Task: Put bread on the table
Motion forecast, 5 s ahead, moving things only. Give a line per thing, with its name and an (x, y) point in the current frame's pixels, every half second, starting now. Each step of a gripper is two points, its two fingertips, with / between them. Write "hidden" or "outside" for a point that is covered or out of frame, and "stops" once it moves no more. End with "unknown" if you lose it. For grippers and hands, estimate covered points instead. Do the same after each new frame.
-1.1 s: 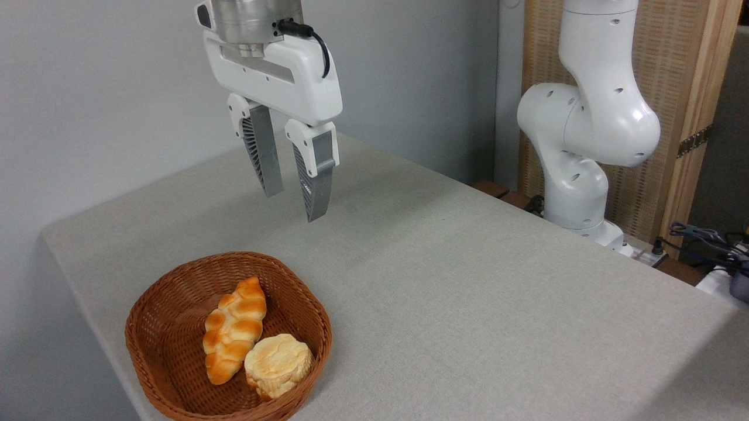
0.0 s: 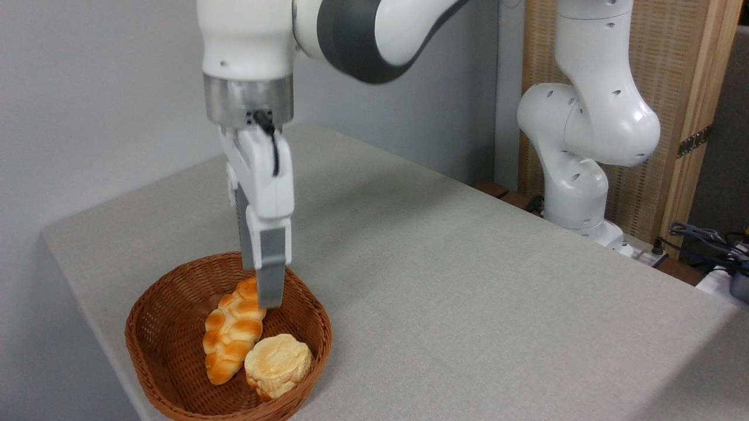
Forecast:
round pale bread bun: (279, 365) (279, 365) (279, 365) (279, 365) (280, 362) (282, 358) (290, 235) (329, 198) (337, 224) (346, 251) (355, 277)
robot gripper: (250, 270)/(270, 306) (284, 309)/(264, 350) (281, 330)/(258, 372) (290, 343)/(266, 386) (291, 342)/(271, 377) (289, 337)/(276, 361) (288, 220)/(291, 240) (321, 188)/(337, 206) (311, 181)/(333, 203) (301, 173)/(329, 200) (291, 166)/(325, 196)

